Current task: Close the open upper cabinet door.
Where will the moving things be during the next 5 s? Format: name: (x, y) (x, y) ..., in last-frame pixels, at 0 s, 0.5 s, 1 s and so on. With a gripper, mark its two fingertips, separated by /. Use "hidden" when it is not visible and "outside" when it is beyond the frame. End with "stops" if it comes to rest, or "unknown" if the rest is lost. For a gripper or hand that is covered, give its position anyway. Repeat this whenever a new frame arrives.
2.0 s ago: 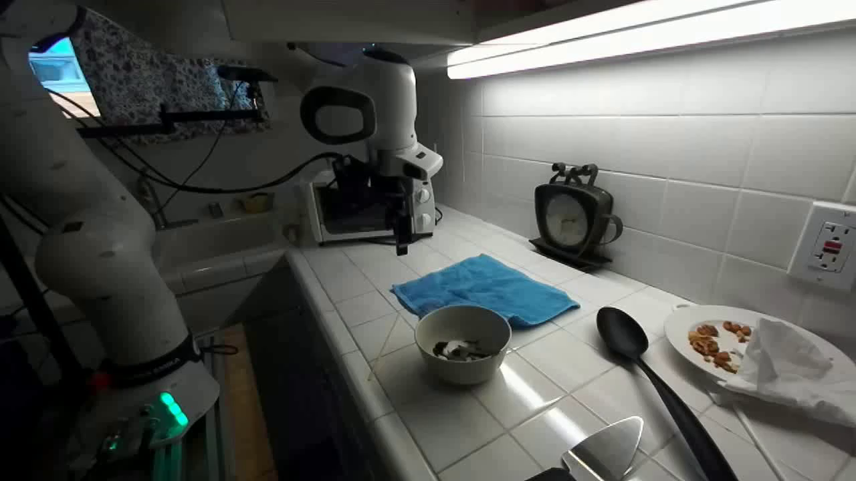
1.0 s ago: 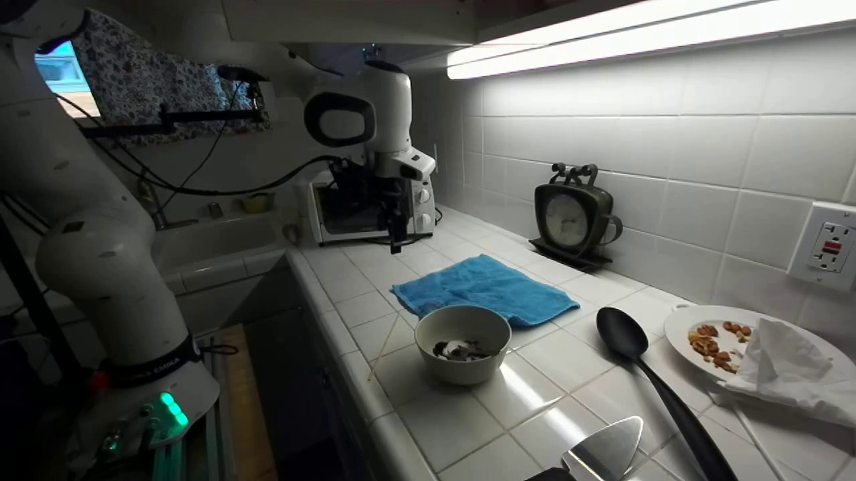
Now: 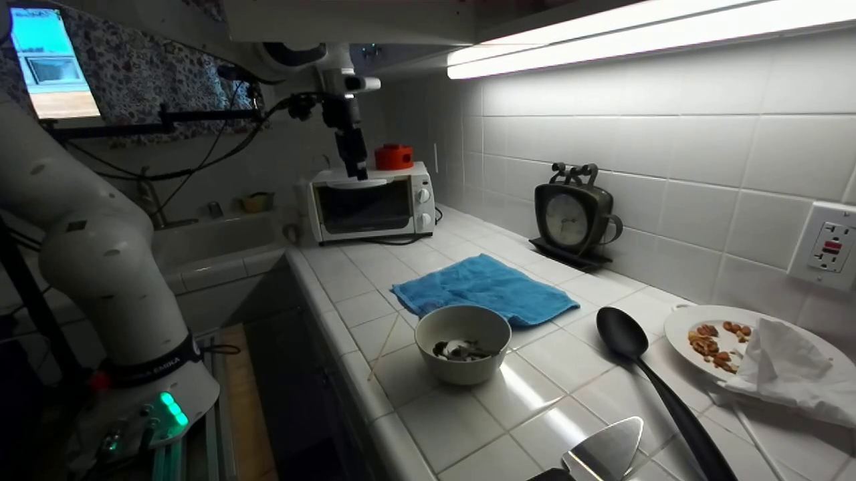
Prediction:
gripper: (363, 179)/(354, 177) (346, 109)/(347, 122) (345, 103)/(347, 118) (323, 68)/(333, 98) (291, 17)/(312, 61) outside/(310, 45) outside/(327, 15) outside/(349, 5) outside/(339, 5) outside outside

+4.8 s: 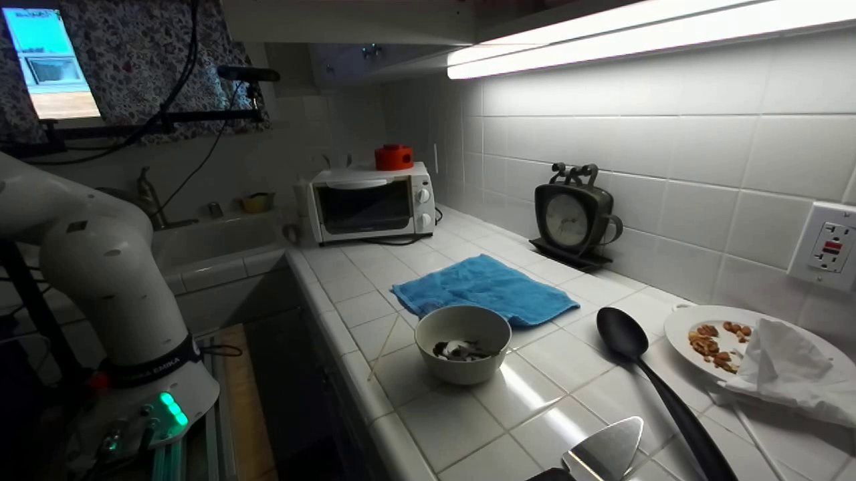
white cabinet door: (349, 20) (355, 19) (365, 18) (384, 17) (405, 15) (424, 15) (442, 15) (453, 15) (463, 16) (473, 16) (479, 16)

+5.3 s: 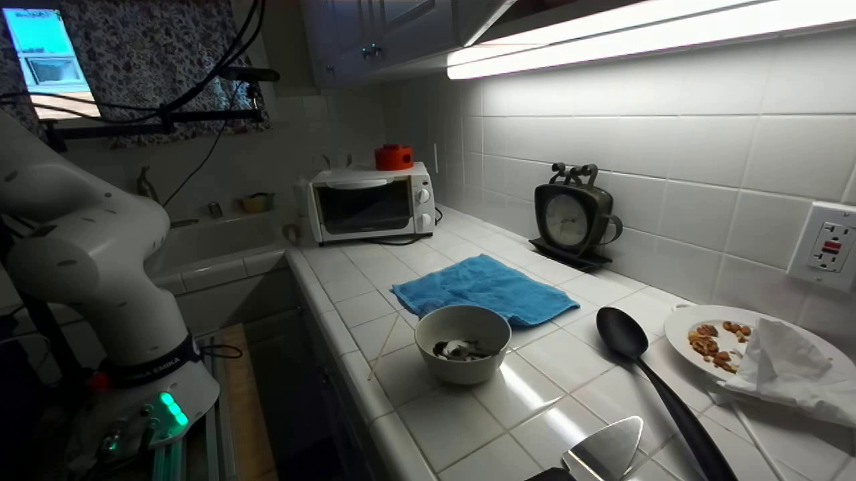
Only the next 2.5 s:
white cabinet door: (480, 16) (481, 16) (485, 16) (491, 16) (504, 15) (517, 15)

